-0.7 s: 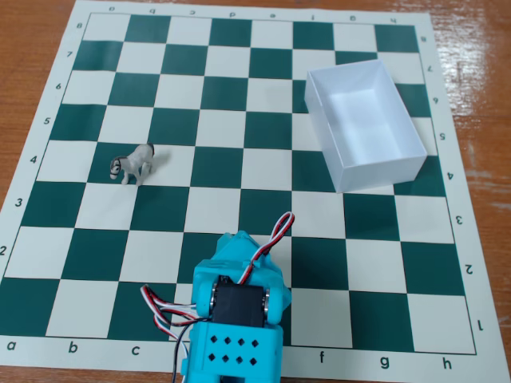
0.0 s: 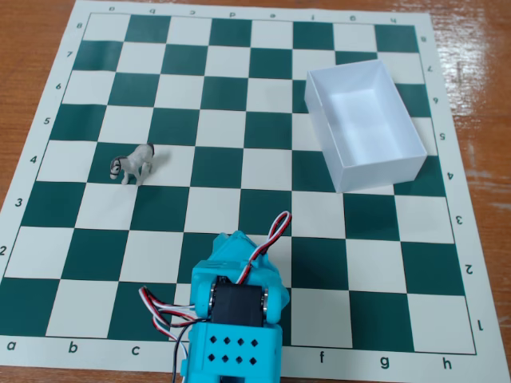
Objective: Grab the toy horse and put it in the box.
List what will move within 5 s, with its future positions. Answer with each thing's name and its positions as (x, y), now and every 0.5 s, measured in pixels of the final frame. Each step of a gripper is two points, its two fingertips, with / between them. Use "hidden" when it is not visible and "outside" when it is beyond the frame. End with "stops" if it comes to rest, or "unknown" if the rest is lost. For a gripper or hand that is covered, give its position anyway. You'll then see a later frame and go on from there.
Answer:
gray toy horse: (133, 164) (133, 164) (133, 164) (133, 164) (133, 164) (133, 164) hidden hidden (208, 134) (311, 102) (350, 75)
gripper: outside outside outside (212, 318)/(200, 357) (194, 261)/(178, 290) (185, 251)/(167, 276) (183, 261)/(165, 282) (192, 263)/(190, 264) (217, 260)/(216, 262) (287, 191)/(286, 194) (346, 127)/(344, 129)

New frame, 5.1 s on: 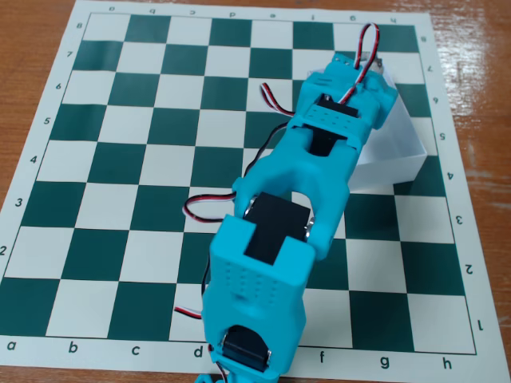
gray toy horse: (360, 69) hidden hidden (338, 113) stops
gripper: (355, 116)/(353, 119) (364, 104)/(348, 139) (334, 123)/(316, 167) (273, 228)/(259, 277) (247, 345)/outside outside stops

